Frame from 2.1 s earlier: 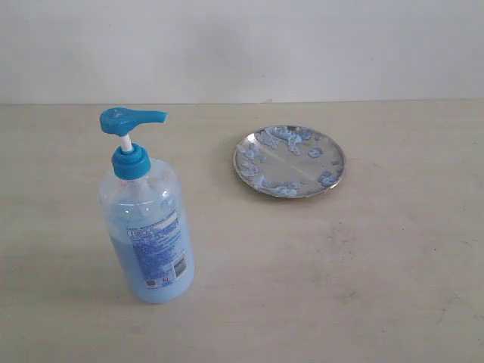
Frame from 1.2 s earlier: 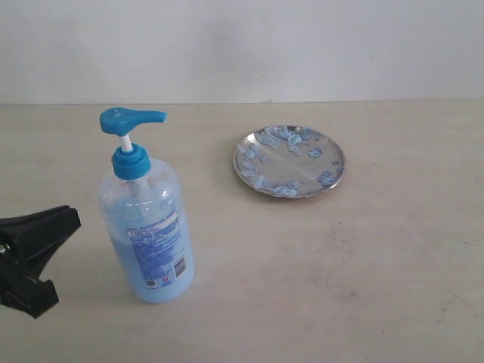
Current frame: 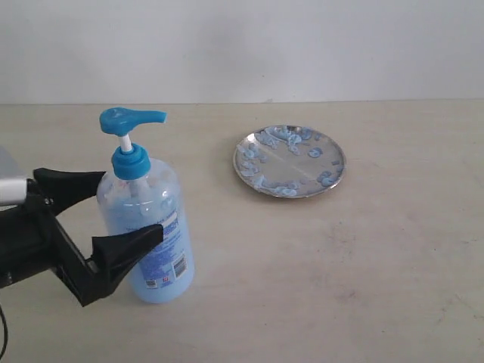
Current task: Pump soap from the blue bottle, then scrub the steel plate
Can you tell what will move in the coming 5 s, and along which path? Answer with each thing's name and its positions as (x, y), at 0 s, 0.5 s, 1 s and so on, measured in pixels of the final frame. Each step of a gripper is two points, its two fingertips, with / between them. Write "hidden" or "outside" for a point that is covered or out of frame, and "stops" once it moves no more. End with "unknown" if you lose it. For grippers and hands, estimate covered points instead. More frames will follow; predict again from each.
blue soap pump bottle: (147, 215) (149, 201) (151, 188) (156, 172) (177, 148) (198, 124) (203, 123) (206, 119) (208, 115) stops
robot's left gripper: (111, 179)/(160, 229) (152, 198)/(190, 243) (157, 191)/(188, 222) (155, 166)/(188, 195) (169, 127)/(200, 156) (200, 104)/(222, 140) (203, 116)/(222, 153) (204, 107)/(223, 143) (208, 106)/(227, 143) stops
robot's right gripper: outside outside outside outside outside outside outside (209, 9)/(210, 8) (227, 23)/(228, 22) (222, 35)/(222, 35) (222, 53)/(222, 52)

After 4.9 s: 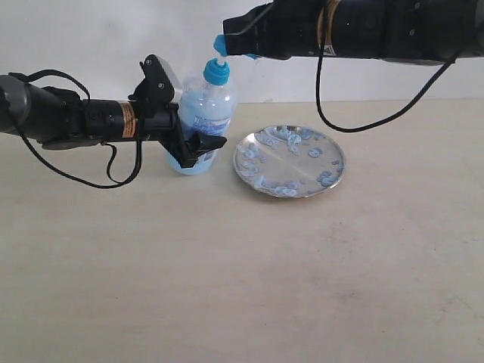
blue soap pump bottle: (206, 113) (204, 112) (199, 109) (192, 108) (189, 107) (176, 99) (182, 101) stops
robot's left gripper: (206, 103)/(227, 139) (204, 102)/(226, 136) (201, 104)/(227, 123) (197, 107)/(222, 129) (194, 111)/(224, 139) (166, 117)/(204, 136) (128, 3)/(174, 29) outside outside outside outside
robot's right gripper: (222, 49)/(222, 49) (244, 42)/(245, 42) outside outside outside outside outside outside outside (323, 63)/(324, 62) (285, 117)/(285, 117)

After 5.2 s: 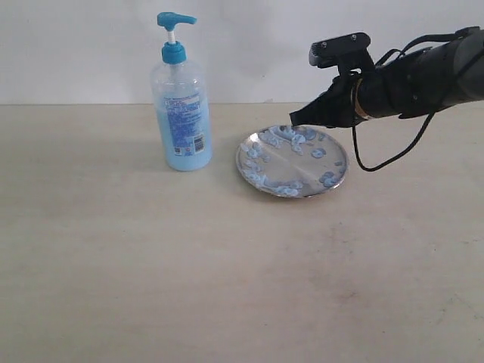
robot's right gripper: (313, 114)/(314, 113) (294, 140)/(294, 140) (286, 150)/(287, 150) (250, 153)/(251, 153) (258, 149)/(258, 149) outside (222, 90)/(222, 90) (304, 132)/(304, 132) outside outside (336, 115)/(336, 115)

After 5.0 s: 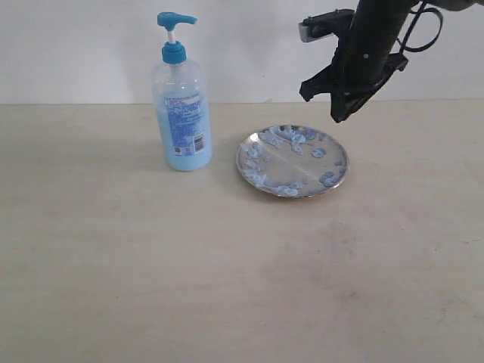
robot's right gripper: (336, 115)/(336, 115) (304, 146)/(304, 146) (303, 106)/(303, 106) (300, 116)/(300, 116) (296, 92)/(296, 92) (288, 123)/(288, 123) outside outside outside outside outside

